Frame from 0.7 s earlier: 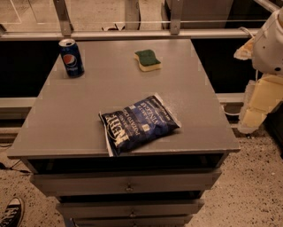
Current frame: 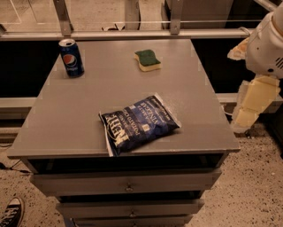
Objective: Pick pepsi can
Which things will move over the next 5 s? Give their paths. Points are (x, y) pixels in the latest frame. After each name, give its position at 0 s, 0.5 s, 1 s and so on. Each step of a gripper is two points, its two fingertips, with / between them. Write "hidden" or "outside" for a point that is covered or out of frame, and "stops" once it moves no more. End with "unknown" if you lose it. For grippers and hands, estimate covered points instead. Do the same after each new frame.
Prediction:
robot gripper: (238, 129)/(229, 55) (201, 116)/(202, 50) (165, 102)/(174, 44) (140, 93)/(155, 41) (117, 92)/(134, 43) (89, 90)/(108, 44) (72, 85)/(93, 42) (70, 80)/(94, 41) (68, 75)/(94, 41) (65, 71)/(89, 43) (60, 62)/(74, 47)

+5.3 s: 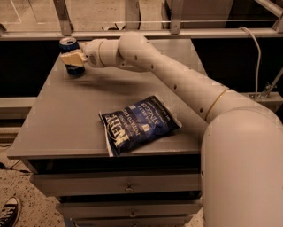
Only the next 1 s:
blue pepsi can: (72, 57) (76, 52) (84, 37)
robot gripper: (62, 58)/(70, 49) (66, 53)/(74, 44) (73, 39)/(81, 29)

